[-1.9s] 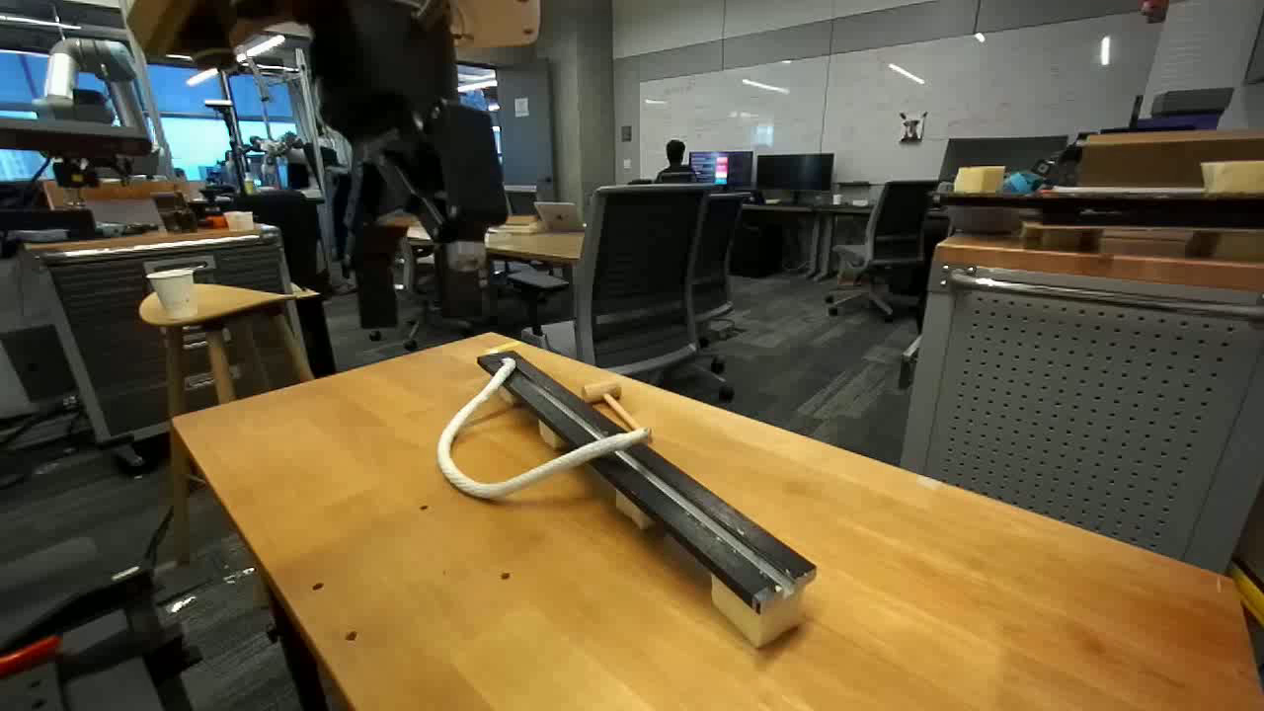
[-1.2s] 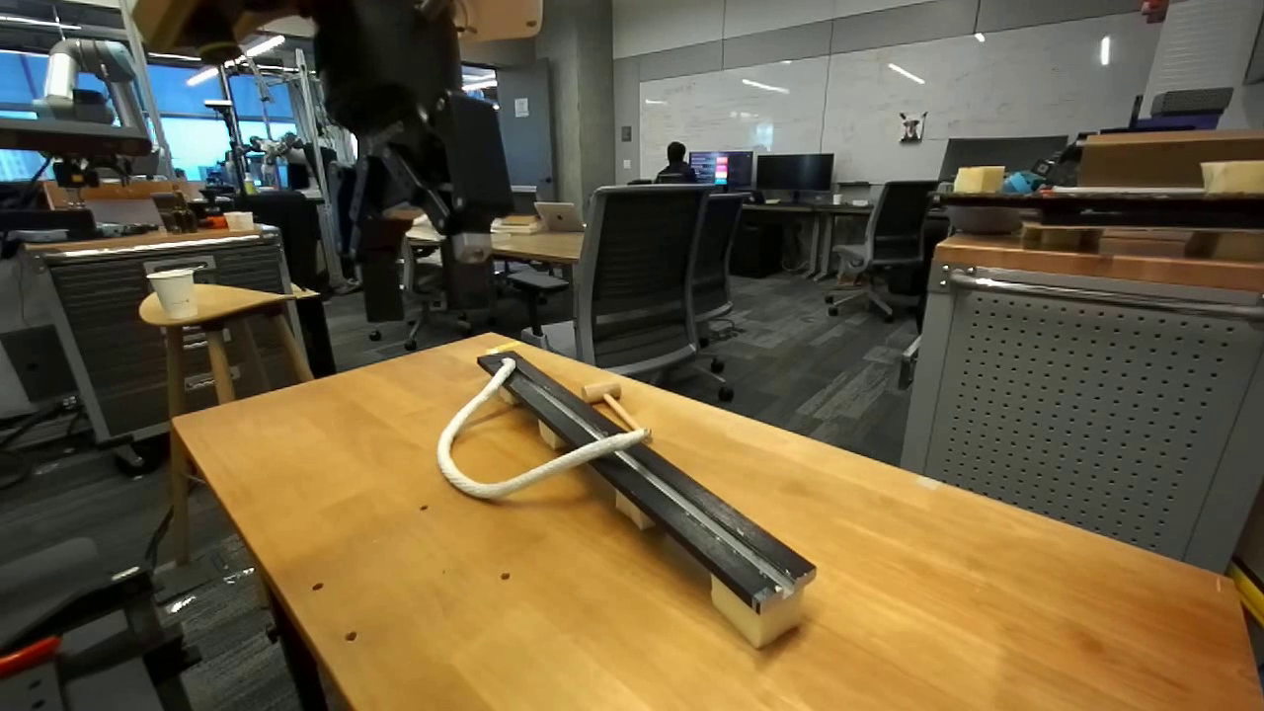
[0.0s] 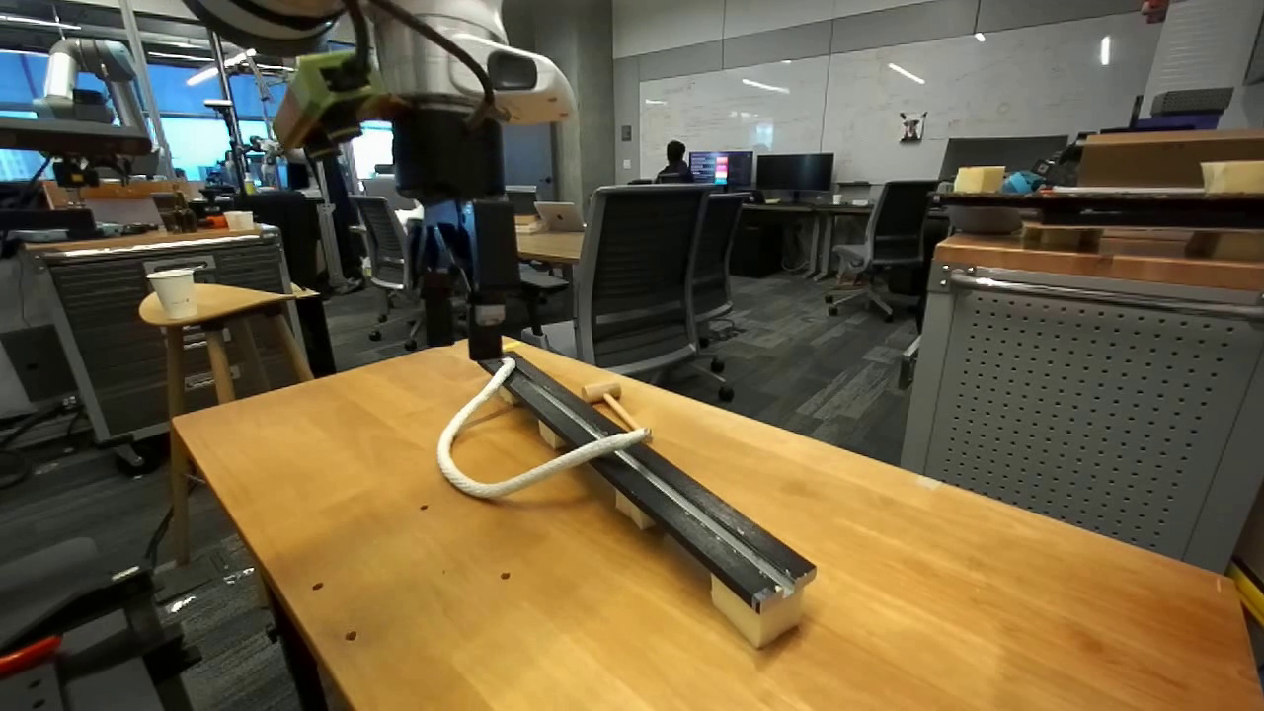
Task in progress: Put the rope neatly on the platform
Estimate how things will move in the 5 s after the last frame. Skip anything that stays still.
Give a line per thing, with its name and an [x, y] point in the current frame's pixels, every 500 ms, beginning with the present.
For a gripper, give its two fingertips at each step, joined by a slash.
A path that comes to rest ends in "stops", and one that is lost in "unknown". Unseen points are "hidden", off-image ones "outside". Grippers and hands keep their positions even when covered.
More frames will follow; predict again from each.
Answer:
white rope: [525, 440] [525, 440] [525, 440] [525, 440] [525, 440] [525, 440] [525, 440] [532, 438] [571, 438] [613, 431] [634, 429]
gripper: [488, 359]/[443, 348] [584, 384]/[555, 363] [641, 415]/[618, 388] [647, 426]/[628, 399] [645, 445]/[629, 419] [643, 460]/[632, 440] [639, 456]/[637, 452] [652, 455]/[651, 452] [702, 447]/[702, 442] [752, 470]/[753, 465] [773, 488]/[776, 482]

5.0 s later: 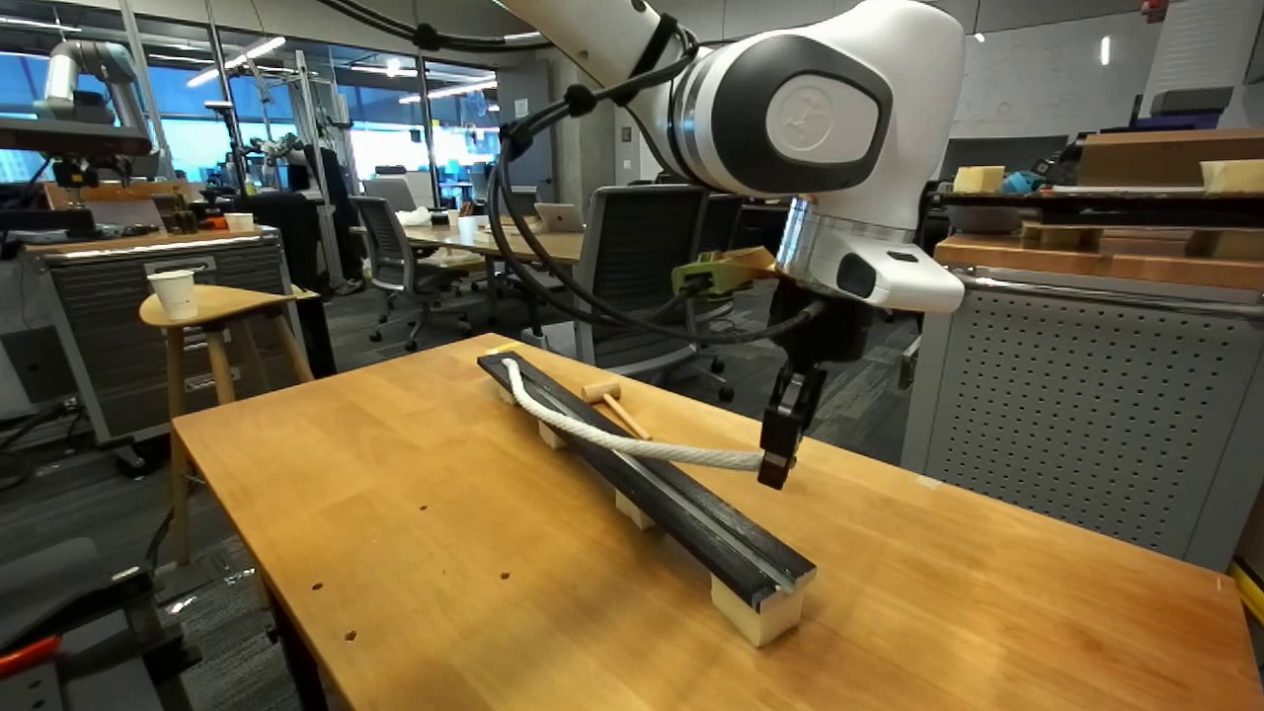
white rope: [634, 429] [634, 430] [636, 436] [638, 442] [640, 448] [640, 456] stops
gripper: [773, 488]/[776, 482] [777, 497]/[781, 492] [784, 512]/[788, 506] [776, 528]/[781, 523] [777, 545]/[782, 539] [774, 567]/[780, 561] [775, 570]/[781, 564] [768, 570]/[776, 563] [783, 589]/[800, 572] [782, 584]/[825, 539] [794, 486]/[818, 424]

